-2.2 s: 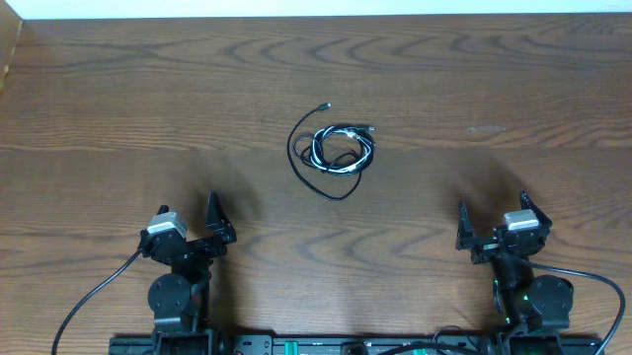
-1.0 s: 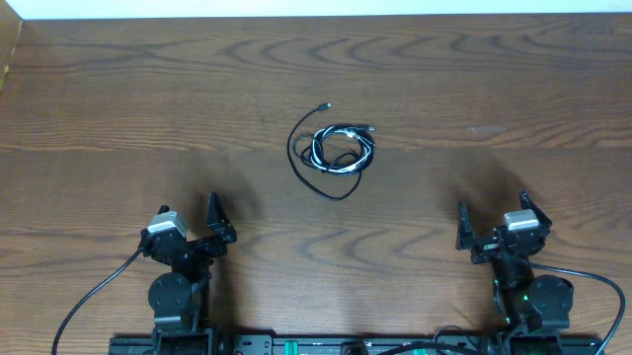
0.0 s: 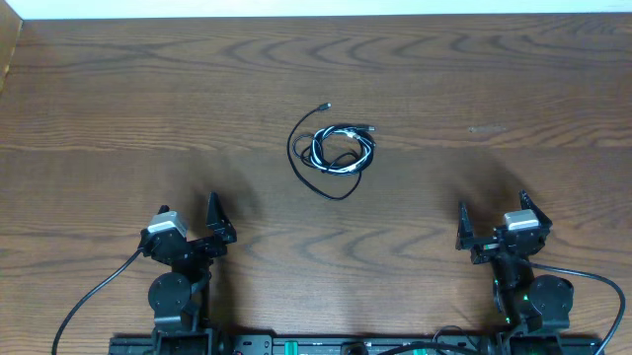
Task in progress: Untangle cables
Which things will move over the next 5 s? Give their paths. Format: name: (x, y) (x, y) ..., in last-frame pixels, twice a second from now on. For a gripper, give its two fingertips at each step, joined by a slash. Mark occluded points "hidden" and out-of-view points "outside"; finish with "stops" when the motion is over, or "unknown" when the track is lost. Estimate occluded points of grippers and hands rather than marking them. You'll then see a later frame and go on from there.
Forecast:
black cable: (331, 154) (331, 154) (331, 154) (331, 154) (331, 154) (331, 154) (331, 154) (331, 154) (333, 156) (338, 149) (345, 144)
robot's left gripper: (169, 208)/(215, 197) (169, 208)/(215, 197) (171, 211)/(216, 199) (162, 181)/(211, 168) (184, 142)/(233, 134) (255, 107)/(301, 112) (317, 130)/(352, 143) (332, 152)/(356, 166) (342, 158)/(343, 159) (340, 116)/(342, 116) (347, 84)/(349, 84)
robot's right gripper: (461, 202)/(517, 192) (461, 201)/(518, 191) (457, 202)/(513, 190) (460, 181)/(518, 164) (439, 139)/(488, 115) (428, 111)/(470, 85) (426, 113)/(465, 90) (428, 112)/(463, 92) (429, 111)/(462, 92) (422, 101)/(448, 97) (388, 102)/(415, 102)

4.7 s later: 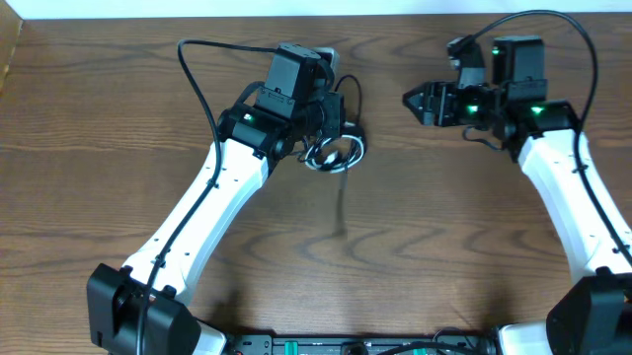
black cable: (340, 146) (348, 142) (357, 138) (365, 134) (310, 165) (340, 122) (323, 120) (317, 121) (337, 133) (340, 145) (341, 143)
white cable: (335, 152) (345, 153) (355, 153) (365, 154) (302, 179) (338, 141) (325, 129) (314, 128) (340, 142) (340, 151) (341, 151)
robot's left gripper: (340, 107)/(341, 107) (347, 69)/(348, 69) (347, 71)/(349, 71) (367, 104)/(369, 105) (333, 114)/(335, 115) (325, 82)/(327, 81) (321, 62)/(323, 62) (321, 64)/(322, 64) (334, 83)/(336, 83) (338, 112)/(340, 111) (335, 112)/(339, 110)
robot's right gripper: (405, 98)/(431, 97) (388, 100)/(415, 100) (359, 88)/(385, 88) (378, 69)/(402, 71) (459, 77)/(479, 87) (400, 96)/(420, 99) (348, 122)/(367, 115) (344, 128)/(363, 121) (378, 133)/(402, 131) (383, 133)/(409, 131) (359, 140)/(384, 137)

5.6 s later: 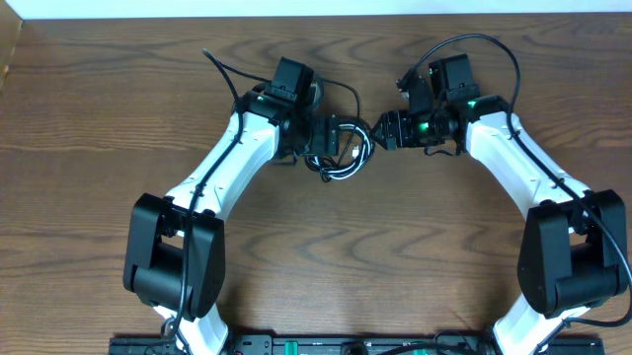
black cable: (342, 141) (343, 140) (345, 139) (344, 146) (331, 141) (319, 137) (306, 132) (311, 124) (350, 117) (357, 110) (328, 115)
white cable: (342, 152) (342, 149) (342, 146) (336, 155) (331, 143) (327, 132) (322, 120) (331, 111) (365, 107) (388, 118) (395, 122)
robot's left gripper: (299, 148)/(338, 147) (308, 159)/(330, 160) (325, 176)/(327, 176) (336, 144)/(338, 144) (340, 128)/(342, 128) (333, 115)/(335, 115) (341, 106)/(342, 105) (345, 107)/(346, 106) (343, 107)/(344, 106) (261, 71)/(262, 71) (162, 64)/(163, 64)
robot's right gripper: (371, 135)/(398, 133) (371, 135)/(399, 133) (372, 135)/(399, 133) (367, 132)/(392, 129) (360, 134)/(385, 124) (343, 144)/(360, 125) (328, 134)/(344, 119) (335, 117)/(347, 112) (375, 105)/(381, 104) (401, 114)/(406, 115) (409, 118)/(416, 120)

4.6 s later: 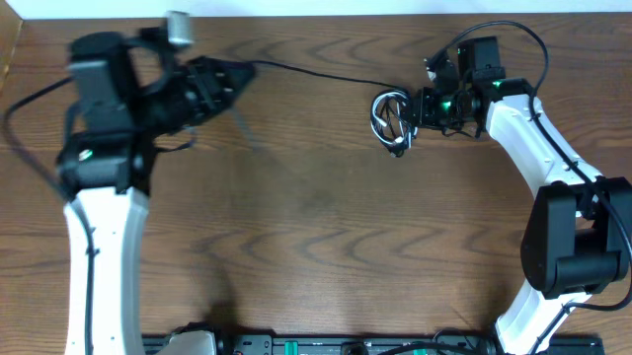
black cable: (357, 108) (323, 116) (333, 110) (317, 131) (316, 135) (319, 137) (321, 141) (308, 159) (300, 169) stops
white cable: (391, 119) (396, 122) (388, 135) (340, 155) stops
robot's left gripper: (245, 67)/(246, 67) (161, 66)/(162, 65) (211, 72)/(213, 71) (253, 87)/(282, 76) (241, 105)/(279, 97) (249, 138)/(291, 140) (274, 141)/(309, 154) (243, 152)/(287, 152) (207, 124)/(260, 124) (261, 149)/(300, 145) (296, 163)/(320, 155)
robot's right gripper: (404, 115)/(409, 116) (409, 120)/(415, 121) (399, 151)/(405, 150) (388, 160)/(395, 158) (385, 147)/(402, 142) (387, 146)/(407, 141) (384, 147)/(407, 141) (385, 147)/(409, 141) (385, 147)/(409, 141) (386, 146)/(411, 140) (390, 146)/(416, 140)

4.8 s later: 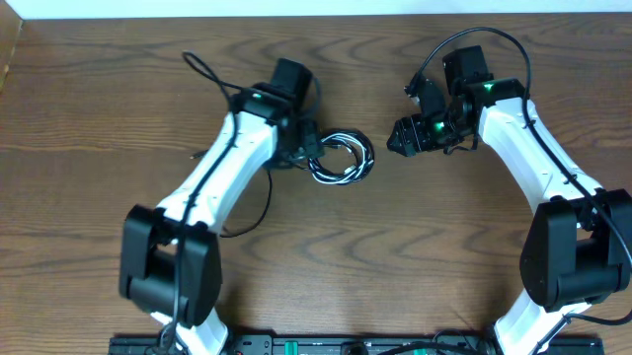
black cable: (302, 169) (302, 169) (302, 169) (302, 169) (316, 172) (324, 168) (357, 128) (357, 156) (327, 204) (327, 161) (330, 137)
white cable: (340, 159) (341, 159) (342, 159) (343, 159) (349, 171) (349, 167) (360, 127) (357, 156) (326, 210) (327, 163) (335, 135)
robot's left gripper: (286, 158)/(316, 150) (302, 174)/(322, 165) (315, 178)/(334, 169) (317, 180)/(334, 173) (324, 178)/(326, 178) (320, 173)/(322, 172) (327, 119)/(329, 119) (330, 141)/(332, 142) (304, 191)/(307, 192) (280, 106)/(283, 107) (315, 130)/(317, 131)
robot's right gripper: (389, 146)/(415, 140) (391, 145)/(418, 140) (391, 145)/(418, 139) (391, 145)/(418, 139) (390, 145)/(419, 139) (389, 142)/(417, 136) (379, 126)/(405, 120) (378, 102)/(405, 95) (378, 100)/(405, 93) (379, 100)/(406, 92) (380, 106)/(408, 99)

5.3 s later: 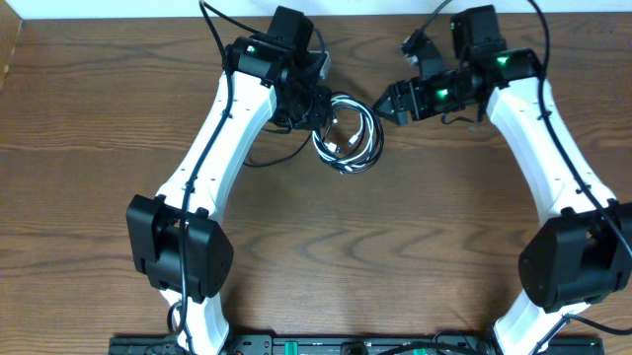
black cable: (336, 139) (336, 136) (339, 125) (336, 108) (324, 108) (308, 120) (316, 128) (320, 135) (359, 106) (312, 103) (289, 84)
white cable: (345, 134) (346, 132) (353, 121) (352, 106) (339, 106) (321, 115) (331, 125) (335, 132) (354, 115) (299, 124) (252, 94)
robot's left gripper: (321, 122)/(323, 122) (321, 120)/(323, 120) (333, 110)/(335, 110) (331, 78)/(332, 77) (322, 80)/(323, 80) (312, 94)/(313, 93) (322, 106)/(324, 105) (325, 107)/(326, 106) (323, 117)/(325, 117) (300, 88)/(301, 89) (259, 68)/(261, 69)
robot's right gripper: (374, 110)/(402, 102) (366, 121)/(390, 115) (388, 133)/(393, 133) (393, 128)/(400, 128) (383, 119)/(411, 115) (359, 105)/(386, 94) (328, 97)/(347, 84) (329, 95)/(335, 91) (420, 76)/(420, 76) (525, 102)/(525, 102) (501, 96)/(510, 99)

